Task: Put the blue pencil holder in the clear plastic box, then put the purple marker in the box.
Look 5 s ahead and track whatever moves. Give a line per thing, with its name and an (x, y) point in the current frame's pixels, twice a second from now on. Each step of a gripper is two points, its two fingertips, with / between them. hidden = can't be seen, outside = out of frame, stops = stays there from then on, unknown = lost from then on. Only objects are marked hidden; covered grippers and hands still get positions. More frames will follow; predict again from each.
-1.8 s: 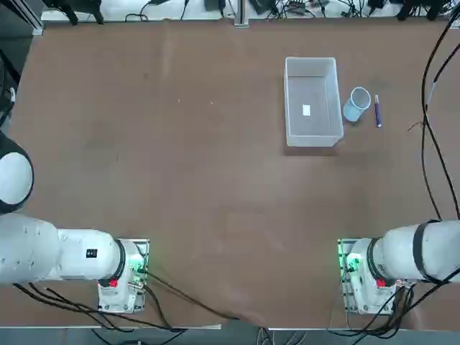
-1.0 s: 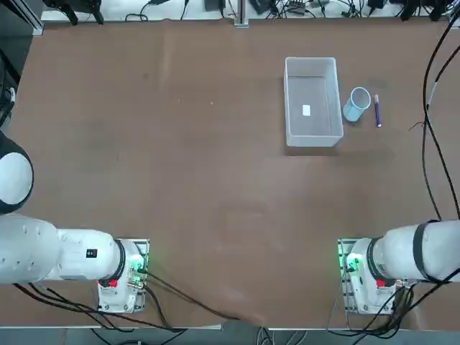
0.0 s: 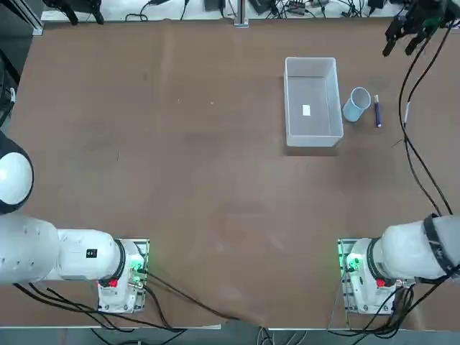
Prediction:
blue pencil holder: (357, 104) (357, 104) (357, 104) (357, 104) (357, 104) (358, 104) (358, 104) (363, 84) (362, 67) (339, 77) (316, 87)
right gripper: (385, 55)/(408, 54) (375, 70)/(396, 70) (367, 83)/(386, 82) (362, 91)/(379, 91) (361, 97)/(375, 96) (363, 99)/(372, 99) (365, 101)/(369, 101) (371, 83)/(374, 83) (370, 66)/(374, 66) (347, 76)/(350, 76) (324, 86)/(327, 86)

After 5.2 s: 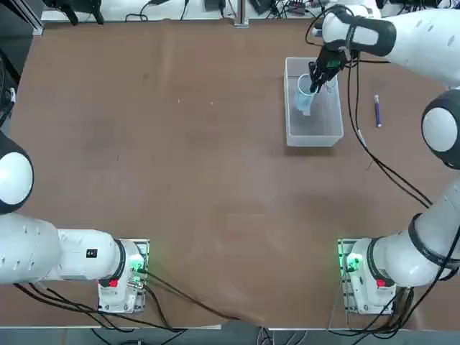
right gripper: (312, 91)/(315, 91) (308, 95)/(311, 95) (307, 96)/(309, 96) (305, 97)/(308, 97) (305, 97)/(309, 97) (305, 96)/(310, 96) (301, 92)/(314, 93) (311, 73)/(329, 74) (364, 55)/(385, 57) (378, 73)/(395, 74) (374, 95)/(389, 97)

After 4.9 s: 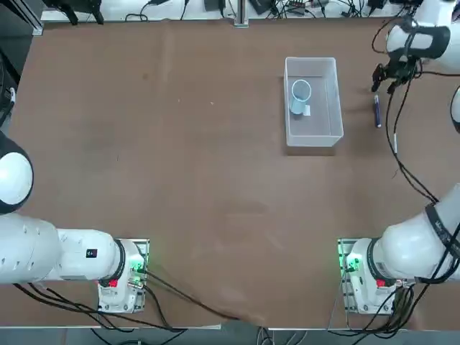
purple marker: (377, 111) (377, 111) (377, 111) (380, 111) (382, 111) (383, 102) (382, 75) (349, 66) (326, 82) (322, 101) (319, 111)
right gripper: (374, 91)/(390, 93) (374, 108)/(388, 110) (374, 114)/(387, 116) (378, 113)/(385, 114) (379, 113)/(383, 114) (380, 103)/(385, 104) (379, 78)/(385, 78) (347, 69)/(352, 70) (325, 86)/(329, 86) (320, 98)/(324, 98) (317, 105)/(322, 105)

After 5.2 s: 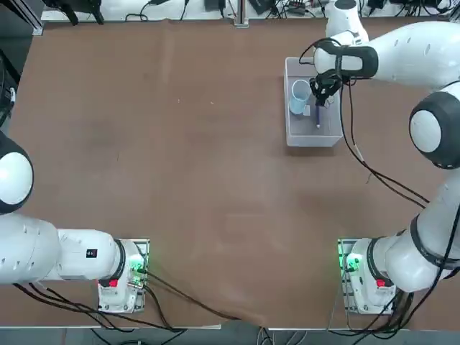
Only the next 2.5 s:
right gripper: (317, 105)/(322, 106) (334, 75)/(346, 75) (351, 45)/(371, 44) (369, 28)/(393, 27) (387, 24)/(413, 24) (405, 20)/(433, 21)

